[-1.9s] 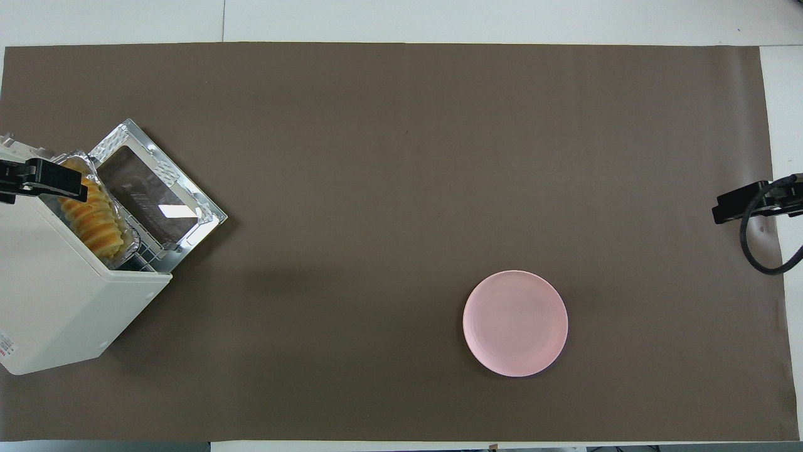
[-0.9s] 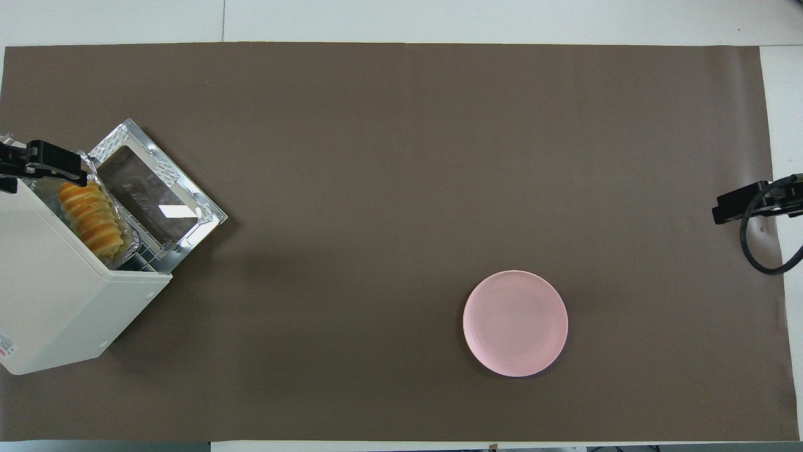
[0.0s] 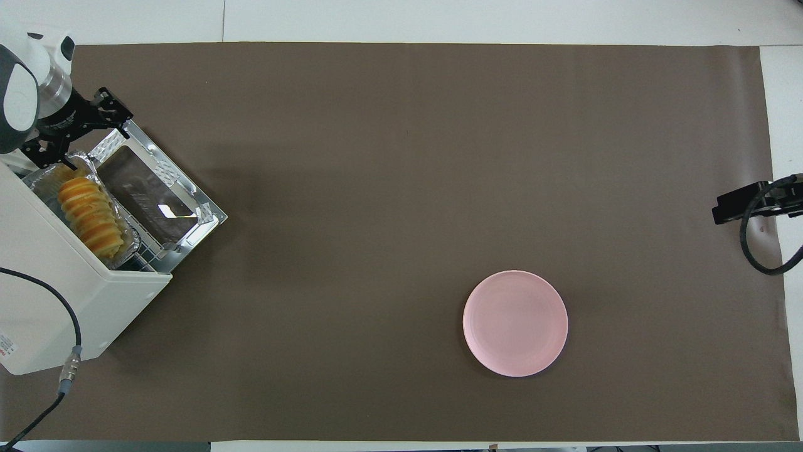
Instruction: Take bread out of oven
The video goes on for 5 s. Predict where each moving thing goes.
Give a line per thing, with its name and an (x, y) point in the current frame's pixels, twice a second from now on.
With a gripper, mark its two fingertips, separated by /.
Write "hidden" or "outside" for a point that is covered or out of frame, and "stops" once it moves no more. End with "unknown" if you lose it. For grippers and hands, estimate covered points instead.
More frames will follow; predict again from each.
aluminium foil tray: (84, 211) (84, 211) (84, 211) (93, 215) (111, 215) (222, 171) (310, 190) (370, 215) stops
golden ridged bread: (90, 217) (90, 217) (90, 217) (97, 218) (115, 216) (227, 169) (315, 189) (375, 213) stops
robot's left gripper: (119, 134)/(71, 163) (138, 154)/(96, 184) (139, 168)/(98, 197) (130, 193)/(117, 202) (131, 179)/(130, 180) (249, 141)/(248, 141) (384, 199)/(383, 199) (401, 210)/(400, 210) (411, 205)/(394, 206) (379, 158)/(329, 169) (162, 133)/(100, 156)
robot's right gripper: (789, 208)/(720, 215) (789, 208)/(720, 215) (789, 208)/(720, 215) (789, 208)/(720, 215) (789, 208)/(720, 215) (789, 208)/(720, 215) (791, 208)/(722, 215) (792, 209)/(722, 215) (791, 209)/(722, 215) (774, 206)/(705, 213) (641, 197)/(577, 199)

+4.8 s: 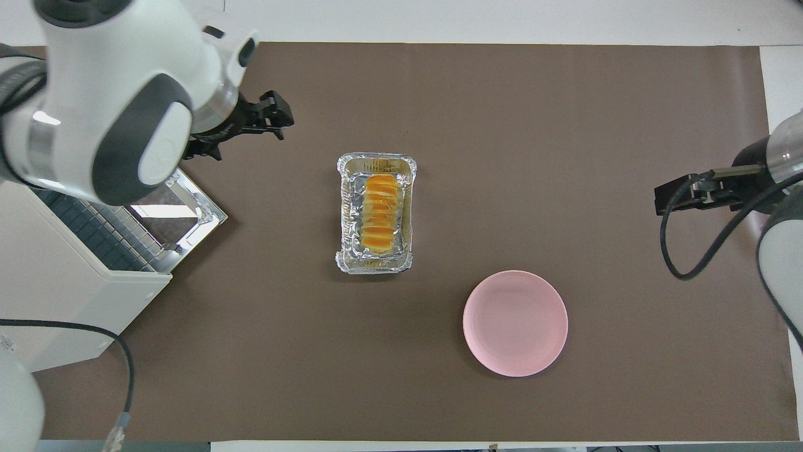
aluminium foil tray: (375, 213) (375, 213) (375, 213) (375, 213) (371, 216) (377, 216) (385, 204) (442, 176) (495, 153) (497, 158) (499, 163)
golden ridged bread: (380, 212) (380, 212) (380, 212) (380, 212) (376, 214) (382, 215) (393, 203) (448, 176) (498, 154) (498, 159) (498, 163)
robot's left gripper: (225, 126)/(167, 148) (92, 181)/(26, 193) (88, 217)/(23, 225) (90, 216)/(23, 220) (95, 215)/(29, 218) (95, 201)/(28, 205) stops
robot's right gripper: (703, 201)/(636, 204) (524, 200)/(469, 198) (446, 201)/(400, 194) (444, 201)/(401, 196) (427, 211)/(396, 209) (413, 209)/(412, 208) (424, 192)/(423, 191) (500, 147)/(499, 147) (528, 146)/(527, 146) (535, 153)/(535, 153) (546, 157)/(519, 156)

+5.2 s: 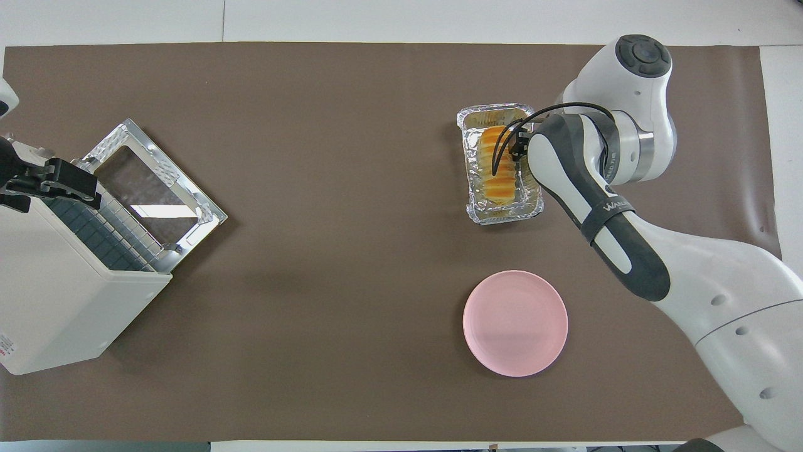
golden ridged bread: (498, 164) (499, 164) (499, 164) (501, 166) (504, 165) (511, 164) (525, 183) (529, 244) (520, 288) (503, 316) (503, 314)
robot's right gripper: (553, 157)/(517, 155) (554, 155)/(509, 152) (531, 161)/(487, 160) (524, 167)/(484, 168) (510, 168)/(497, 168) (517, 161)/(511, 161) (537, 182)/(530, 182) (532, 265)/(525, 265) (526, 305)/(520, 305) (507, 321)/(501, 321) (511, 315)/(496, 315)

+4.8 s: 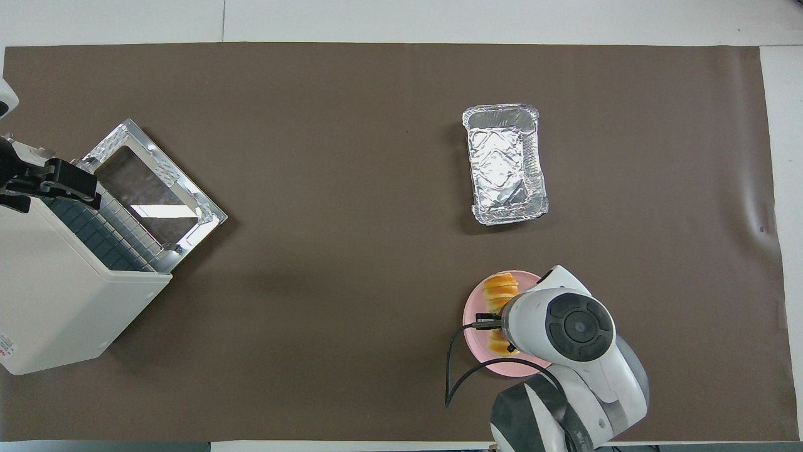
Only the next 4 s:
robot's right gripper: (506, 316)/(501, 316) (524, 315)/(485, 316) (551, 265)/(498, 261) (669, 200)/(609, 203) (785, 221)/(710, 227) (797, 208)/(723, 212) (773, 205)/(703, 209) stops

